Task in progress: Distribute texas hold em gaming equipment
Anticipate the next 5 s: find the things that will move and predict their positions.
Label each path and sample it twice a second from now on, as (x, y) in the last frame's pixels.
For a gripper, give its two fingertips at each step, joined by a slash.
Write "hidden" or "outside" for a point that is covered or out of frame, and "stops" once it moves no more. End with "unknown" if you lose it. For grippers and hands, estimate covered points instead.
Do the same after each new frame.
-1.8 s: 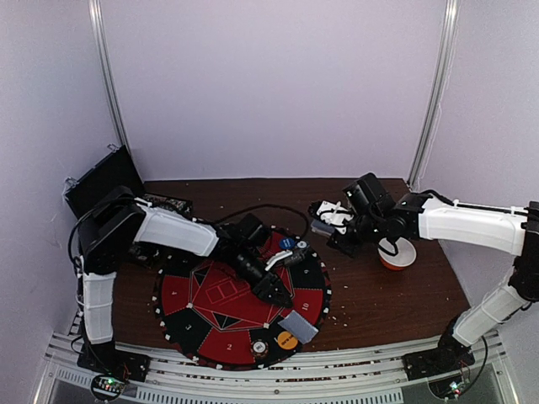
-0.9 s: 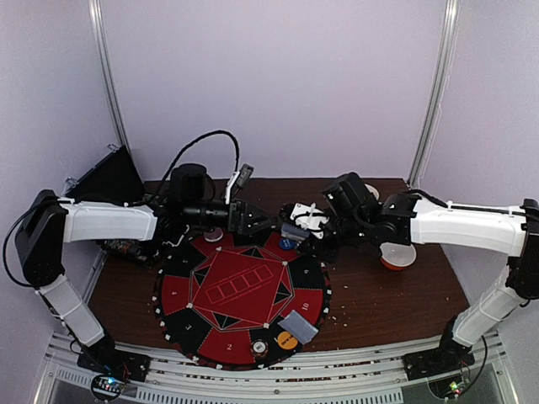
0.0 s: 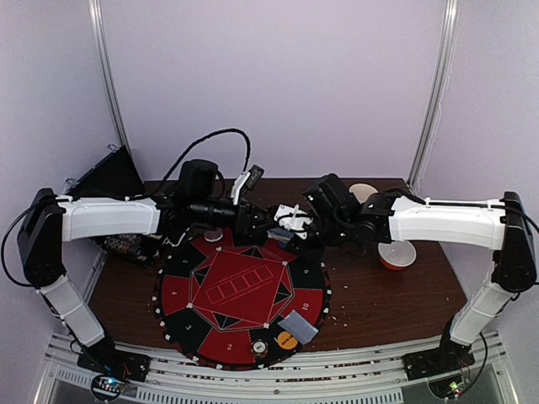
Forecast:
deck of blue-backed cards: (283, 235) (283, 235) (283, 235) (289, 232) (299, 227) (303, 224) (306, 226) stops
blue-backed playing card: (281, 233) (277, 232) (275, 232) (258, 213) (241, 195) (249, 213) (260, 226) (266, 233) stops
left gripper: (277, 221)/(274, 230) (271, 224)/(268, 229) (269, 225)/(266, 229) (249, 206)/(248, 210) (231, 192)/(230, 195) (243, 212)/(241, 215) (257, 226)/(256, 229) (262, 235)/(260, 238) stops
right gripper: (278, 226)/(281, 242) (278, 226)/(281, 242) (278, 226)/(281, 242) (285, 223)/(288, 239) (294, 218)/(297, 234) (298, 215)/(301, 231) (301, 216)/(304, 232) stops

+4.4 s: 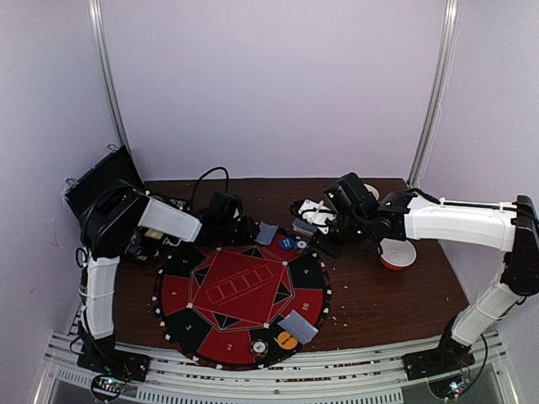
deck of blue-backed cards: (307, 226) (307, 227) (307, 227) (308, 226) (306, 225) (299, 227) (291, 230) (292, 231) (293, 231) (301, 229) (323, 215)
blue-backed playing card: hidden hidden hidden hidden hidden hidden hidden (289, 229) (285, 227) (275, 213) (266, 223)
left gripper: (259, 230)/(258, 233) (263, 232)/(262, 235) (265, 233)/(263, 236) (268, 226)/(262, 237) (272, 189)/(269, 194) (282, 204)/(279, 211) (288, 217)/(285, 224) (285, 220)/(282, 226) (278, 219)/(277, 223) (265, 205)/(264, 208) (254, 215)/(253, 219)
right gripper: (302, 217)/(305, 233) (302, 218)/(305, 234) (302, 218)/(305, 234) (303, 217)/(306, 233) (301, 216)/(305, 232) (294, 218)/(297, 234) (286, 221)/(290, 237) (287, 221)/(291, 237) (288, 221)/(291, 237) (296, 220)/(299, 236) (318, 205)/(321, 221)

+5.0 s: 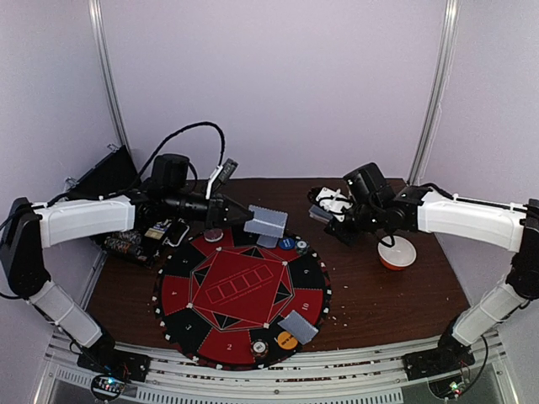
deck of blue-backed cards: (323, 215) (330, 211) (335, 210) (335, 210) (335, 210) (317, 220) (297, 230) (288, 234) (284, 235) (285, 235) (299, 227)
blue-backed playing card: (265, 221) (287, 284) (300, 319) (300, 322) stops
blue-backed playing card: hidden hidden hidden hidden hidden hidden hidden hidden (282, 233) (279, 232) (268, 215)
left gripper: (253, 214)/(253, 217) (279, 274)/(277, 277) (294, 307)/(292, 310) (296, 309)/(293, 312) (296, 310)/(292, 315) (289, 271)/(285, 276) (281, 226)/(278, 233) (280, 221)/(277, 227) (279, 224)/(276, 229) (275, 222)/(272, 227) (258, 212)/(258, 215)
right gripper: (318, 205)/(321, 221) (326, 202)/(328, 218) (330, 201)/(333, 217) (331, 201)/(334, 217) (331, 201)/(334, 217) (313, 210)/(316, 226) (292, 221)/(295, 237) (283, 224)/(287, 240) (279, 226)/(282, 242) (280, 226)/(283, 242) (294, 218)/(297, 234)

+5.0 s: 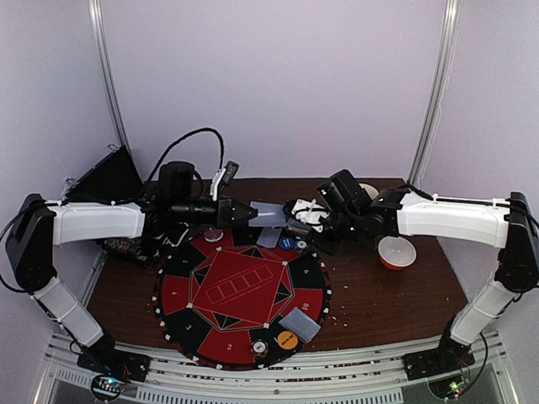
deck of blue-backed cards: (300, 226) (304, 219) (307, 219) (309, 220) (309, 220) (310, 219) (312, 218) stops
blue-backed playing card: (268, 215) (251, 208) (260, 217) (266, 226) (268, 234) (264, 236) (260, 238) (257, 240) (257, 240) (260, 237) (266, 225)
left gripper: (258, 211)/(257, 215) (244, 207)/(243, 211) (256, 217)/(254, 221) (263, 227)/(261, 230) (268, 236)/(265, 239) (265, 229)/(261, 233) (260, 228)/(257, 233) (255, 230)/(252, 234) (253, 236)/(251, 239) (253, 234)/(250, 237) (260, 222)/(259, 226)
right gripper: (295, 217)/(298, 233) (299, 210)/(303, 226) (302, 210)/(306, 226) (304, 210)/(307, 226) (304, 210)/(307, 226) (305, 210)/(309, 226) (307, 209)/(310, 225) stops

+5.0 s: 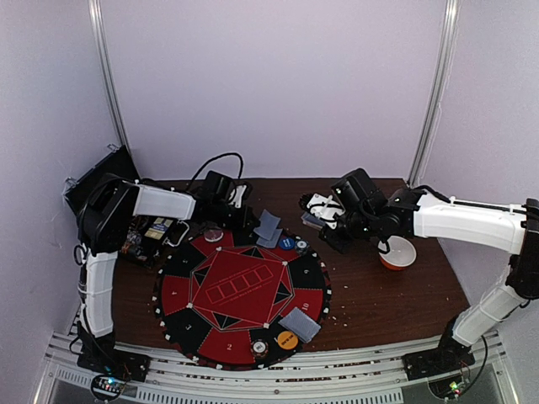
deck of blue-backed cards: (315, 221) (315, 221) (314, 222) (310, 224) (290, 228) (281, 232) (276, 232) (277, 231) (281, 230) (293, 228) (295, 225)
blue-backed face card: hidden hidden hidden hidden hidden hidden hidden (273, 229) (268, 224) (250, 207) (216, 223)
left gripper: (260, 222)/(259, 226) (261, 230)/(259, 233) (262, 221)/(259, 227) (261, 200)/(259, 205) (274, 204)/(272, 210) (270, 214)/(267, 221) (271, 222)/(268, 228) (266, 220)/(264, 224) (259, 214)/(258, 218) (238, 200)/(237, 203) (208, 214)/(206, 217)
right gripper: (310, 211)/(313, 227) (310, 211)/(313, 227) (309, 212)/(312, 228) (305, 215)/(308, 231) (285, 219)/(289, 235) (276, 222)/(279, 238) (271, 223)/(275, 239) (272, 221)/(276, 237) (276, 221)/(279, 237) (288, 218)/(291, 234) (290, 216)/(294, 232)

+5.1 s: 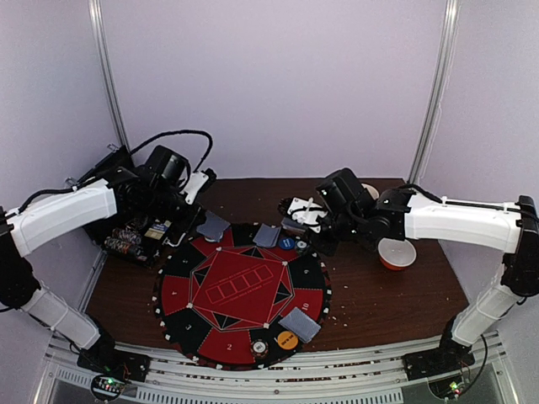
deck of blue-backed cards: (296, 225) (296, 225) (297, 223) (297, 224) (297, 224) (297, 224) (297, 224) (297, 224) (295, 223) (289, 221) (284, 222)
blue-backed face card: (212, 226) hidden hidden hidden hidden hidden hidden hidden (208, 304) stops
left gripper: (205, 215)/(202, 219) (189, 257)/(185, 260) (185, 287)/(181, 290) (191, 288)/(188, 291) (195, 287)/(192, 291) (195, 288)/(191, 292) (195, 289)/(191, 293) (196, 290)/(190, 294) (219, 269)/(213, 273) (267, 210)/(265, 216) (272, 211)/(270, 217)
right gripper: (291, 215)/(294, 231) (291, 215)/(294, 231) (292, 214)/(295, 230) (292, 215)/(296, 231) (292, 215)/(296, 231) (292, 215)/(296, 231) (292, 215)/(296, 231) (292, 215)/(296, 231) (290, 214)/(293, 230) (284, 211)/(287, 227) (279, 213)/(283, 229)

